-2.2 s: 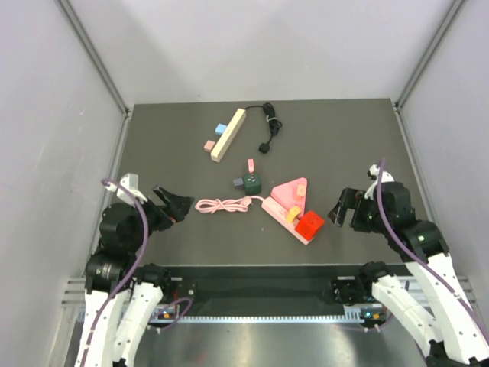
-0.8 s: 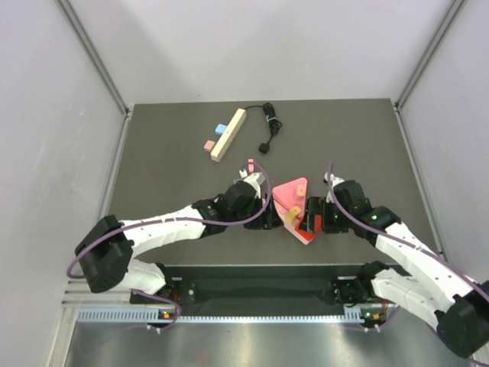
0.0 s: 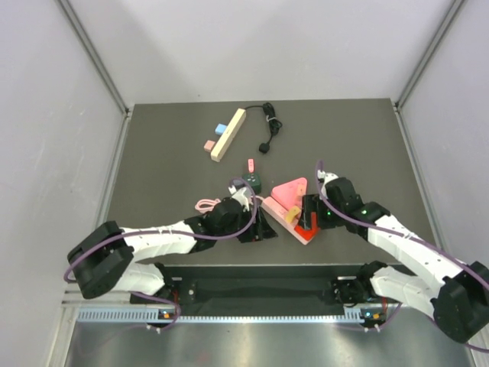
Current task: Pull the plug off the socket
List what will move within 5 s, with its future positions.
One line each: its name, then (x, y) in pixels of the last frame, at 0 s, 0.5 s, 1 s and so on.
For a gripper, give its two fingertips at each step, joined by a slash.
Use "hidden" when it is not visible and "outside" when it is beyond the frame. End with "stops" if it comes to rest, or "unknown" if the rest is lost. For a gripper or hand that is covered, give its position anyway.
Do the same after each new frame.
red cube adapter: (309, 225) (305, 225) (304, 226) (303, 226) (302, 227) (300, 228) (297, 229) (294, 231) (295, 231) (297, 231) (301, 229)
robot's left gripper: (265, 237)/(277, 235) (258, 236)/(271, 232) (264, 223)/(274, 217) (270, 221)/(276, 213) (270, 220)/(278, 209) (277, 215)/(280, 211) (274, 215)/(279, 211) (272, 214)/(277, 211) (272, 212)/(277, 209) stops
robot's right gripper: (299, 223)/(320, 220) (297, 224)/(315, 222) (297, 228)/(313, 226) (298, 229)/(313, 226) (297, 229)/(312, 227) (296, 230)/(311, 229) (291, 234)/(306, 231) (290, 234)/(305, 232) (294, 233)/(307, 233) (292, 235)/(307, 232) (300, 231)/(312, 231)

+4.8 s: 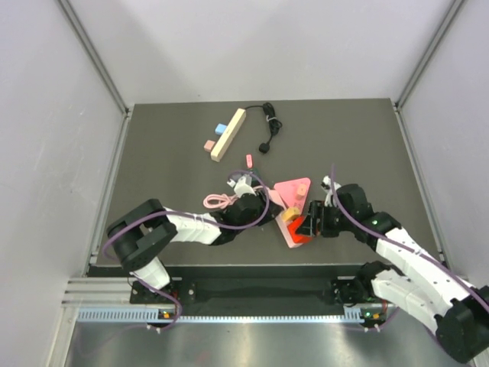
red cube adapter: (301, 229) (305, 226) (312, 221) (331, 211) (375, 206) (390, 204) (399, 200) (404, 197) stops
yellow plug: (291, 214) (288, 218) (283, 222) (280, 224) (278, 226) (278, 227) stops
pink power strip: (284, 219) (281, 221) (275, 224) (272, 226) (270, 227) (270, 228) stops
robot's left gripper: (274, 212)/(280, 209) (272, 215)/(279, 212) (269, 215)/(275, 212) (266, 217)/(272, 215) (265, 218)/(271, 216) (266, 219)/(272, 218) stops
robot's right gripper: (299, 230)/(312, 230) (294, 236)/(309, 233) (307, 222)/(321, 223) (328, 210)/(342, 215) (371, 204)/(379, 218) (394, 199)/(400, 215) (397, 196)/(404, 212) (399, 197)/(414, 221) (318, 179)/(343, 185) (279, 231)/(299, 227) (274, 231)/(293, 227)

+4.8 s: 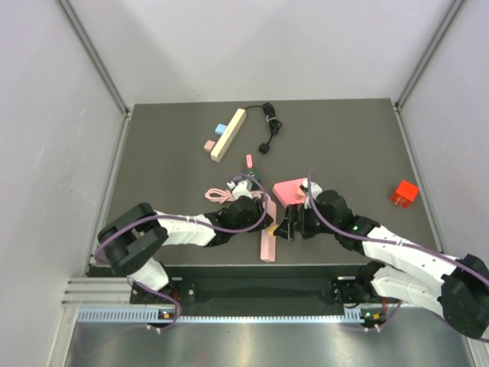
yellow plug: (277, 230) (277, 231) (277, 232) (277, 232) (277, 232) (279, 235) (281, 235) (280, 235) (285, 232) (284, 232) (302, 223)
robot's right gripper: (274, 232)/(293, 228) (274, 229)/(291, 228) (272, 230)/(286, 231) (273, 230)/(284, 232) (273, 230)/(282, 231) (276, 232)/(283, 233) (279, 232)/(286, 234) (277, 232)/(284, 232) (286, 227)/(292, 229) (283, 230)/(291, 230) (294, 224)/(302, 225)

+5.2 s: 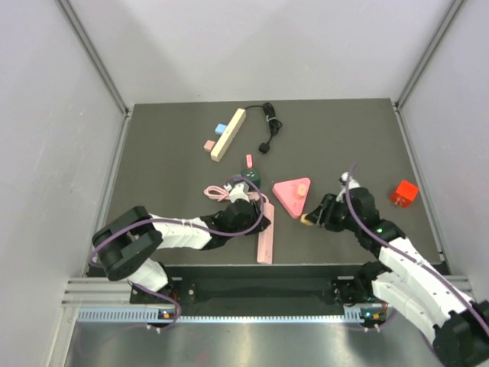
pink power strip: (266, 234) (264, 235) (263, 235) (259, 238) (249, 231) (220, 221) (190, 211) (186, 211) stops
robot's left gripper: (262, 223)/(268, 222) (260, 224)/(266, 223) (260, 225)/(266, 223) (258, 226)/(264, 225) (247, 222)/(253, 220) (203, 208)/(209, 205) (182, 205)/(188, 201) (174, 207)/(184, 201) (194, 198)/(210, 188) (260, 206)/(274, 200) (280, 199)/(289, 194)
robot's right gripper: (308, 217)/(316, 219) (360, 209)/(369, 217) (417, 226)/(421, 238) (418, 228)/(422, 239) (407, 219)/(418, 241) (383, 194)/(401, 212) (312, 206)/(339, 208) (313, 205)/(340, 206) (311, 205)/(338, 206) (308, 205)/(335, 205) (307, 205)/(334, 205)

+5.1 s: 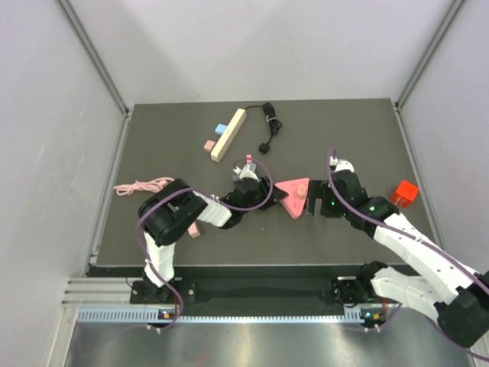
pink triangular socket: (294, 195) (294, 200) (294, 209) (295, 209) (297, 209) stops
small peach plug: (302, 190) (302, 195) (301, 204) (301, 204) (302, 203) (303, 203) hidden hidden hidden (363, 192) (382, 181)
robot's left gripper: (280, 198)/(287, 194) (277, 204)/(282, 201) (280, 212)/(286, 208) (281, 211)/(287, 208) stops
robot's right gripper: (306, 206)/(332, 206) (297, 207)/(323, 209) (294, 203)/(313, 207) (296, 205)/(311, 209) (297, 206)/(310, 210) (298, 200)/(308, 203) (300, 201)/(307, 203) (305, 200)/(312, 202) (311, 190)/(318, 192) (368, 189)/(375, 193) (388, 170)/(393, 175)

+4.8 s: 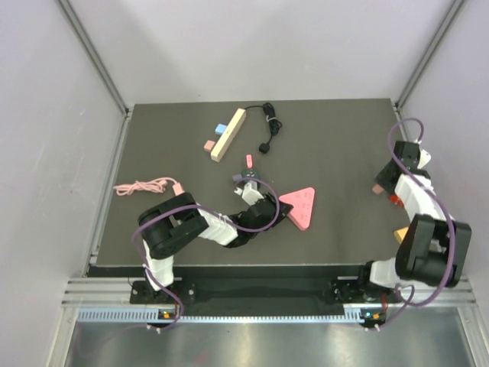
pink triangular socket: (300, 206) (299, 206) (298, 206) (298, 206) (302, 204) (316, 186) (324, 168) (319, 164) stops
small peach plug: (379, 188) (387, 168) (383, 176) (382, 178) (382, 178) (382, 178) hidden hidden (382, 178) (382, 178) hidden
robot's left gripper: (284, 211)/(290, 206) (283, 211)/(289, 206) (283, 211)/(289, 206) (283, 211)/(289, 206) (288, 206)/(295, 202) (305, 183)/(313, 181) (310, 162)/(318, 160) (297, 166)/(312, 163) (268, 163)/(284, 161) (214, 182)/(229, 178) (211, 195)/(224, 189)
robot's right gripper: (381, 183)/(386, 187) (390, 162)/(394, 167) (383, 165)/(398, 180) (357, 147)/(382, 157) (320, 193)/(346, 198) (335, 190)/(362, 198) (342, 189)/(370, 198) (336, 191)/(363, 198) (310, 193)/(335, 192) (259, 192)/(281, 182) (244, 186)/(264, 175)

